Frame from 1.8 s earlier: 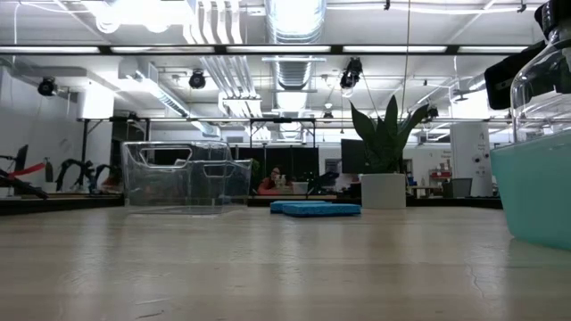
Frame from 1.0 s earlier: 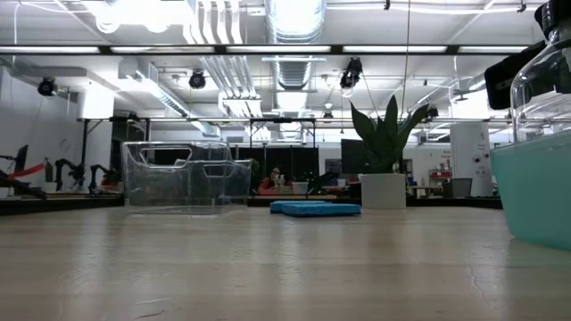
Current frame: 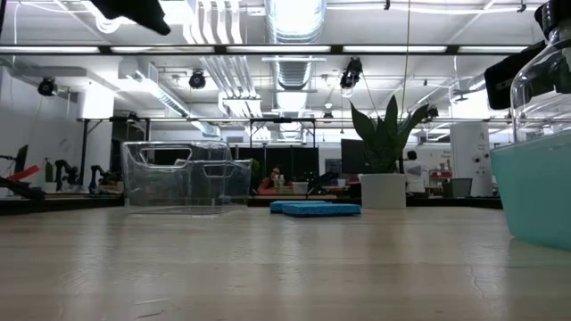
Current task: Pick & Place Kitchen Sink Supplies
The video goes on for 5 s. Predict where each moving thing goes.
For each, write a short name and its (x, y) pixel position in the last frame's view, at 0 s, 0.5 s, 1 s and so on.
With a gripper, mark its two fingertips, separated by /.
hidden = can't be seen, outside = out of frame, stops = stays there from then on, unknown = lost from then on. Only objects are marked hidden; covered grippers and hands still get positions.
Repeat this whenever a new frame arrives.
blue sponge: (321, 210) (321, 210) (321, 210) (321, 210) (321, 210) (321, 210) (321, 210) (322, 209) (325, 205) (328, 201) (313, 150)
robot's left gripper: (173, 29)/(172, 14) (143, 54)/(143, 53) (124, 46)/(124, 46) (115, 42)/(115, 42) (165, 43)/(165, 43) (241, 50)/(241, 49) (295, 106)/(308, 100) (325, 173)/(338, 177) (320, 198)/(329, 204) (325, 201)/(325, 201) (314, 125)/(314, 125)

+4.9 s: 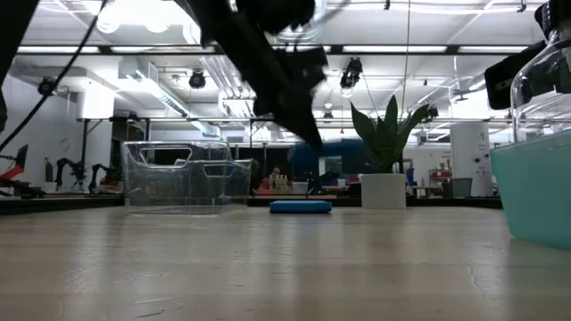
blue sponge: (328, 152) (253, 140) (199, 165) (196, 201) (193, 206) stops
blue sponge: (301, 207) (301, 207) (301, 207) (301, 207) (301, 207) (301, 207) (301, 207) (299, 206) (290, 199) (249, 170) (214, 154)
robot's left gripper: (323, 141)/(323, 141) (252, 113)/(252, 113) (202, 160)/(202, 160) (202, 164)/(207, 164) (266, 104)/(272, 98) (309, 135)/(319, 130) (311, 183)/(319, 187) (303, 202)/(308, 205) (311, 184)/(311, 184) (270, 124)/(270, 124) (219, 156)/(219, 156)

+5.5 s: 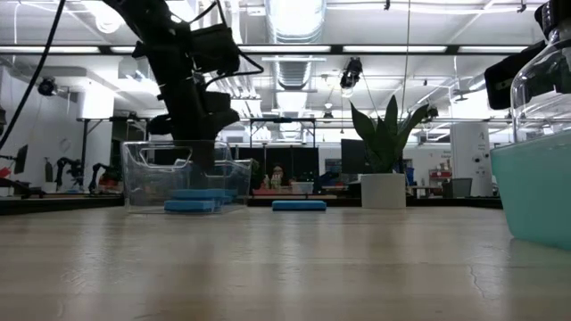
blue sponge: (299, 205) (299, 205) (299, 205) (299, 205) (298, 205) (297, 199) (300, 175) (263, 178) (226, 180) (196, 182) (196, 185)
robot's left gripper: (212, 172)/(217, 171) (263, 130)/(273, 127) (297, 135)/(304, 135) (305, 181)/(312, 185) (303, 199)/(309, 202) (307, 198)/(307, 198) (312, 154)/(312, 154) (248, 115)/(248, 115) (214, 165)/(214, 165) (217, 153)/(225, 152) (274, 113)/(283, 108)

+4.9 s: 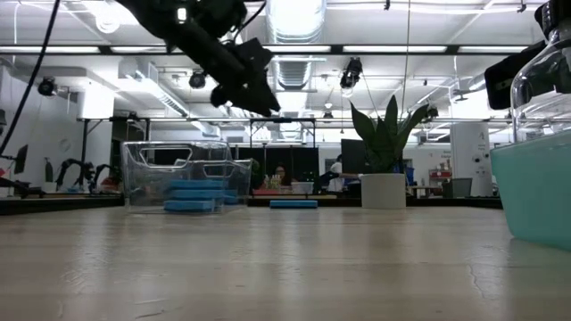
blue sponge: (294, 204) (294, 204) (294, 204) (290, 203) (291, 204) (299, 190) (299, 165) (256, 127) (220, 152) (190, 177) (186, 190)
robot's left gripper: (267, 113)/(275, 108) (299, 138)/(307, 136) (301, 176)/(309, 177) (292, 198)/(300, 201) (297, 201)/(297, 201) (305, 194)/(305, 194) (309, 157)/(309, 157) (256, 109)/(256, 109) (218, 142)/(218, 142) (205, 165)/(206, 166) (226, 133)/(230, 132)

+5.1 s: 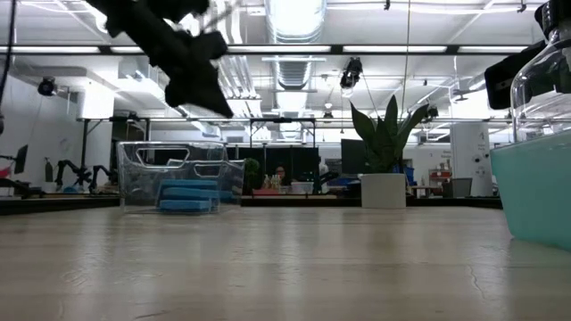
robot's left gripper: (232, 118)/(233, 118) (195, 72)/(195, 72) (155, 67)/(155, 67) (135, 73)/(135, 73) (139, 92)/(139, 92) stops

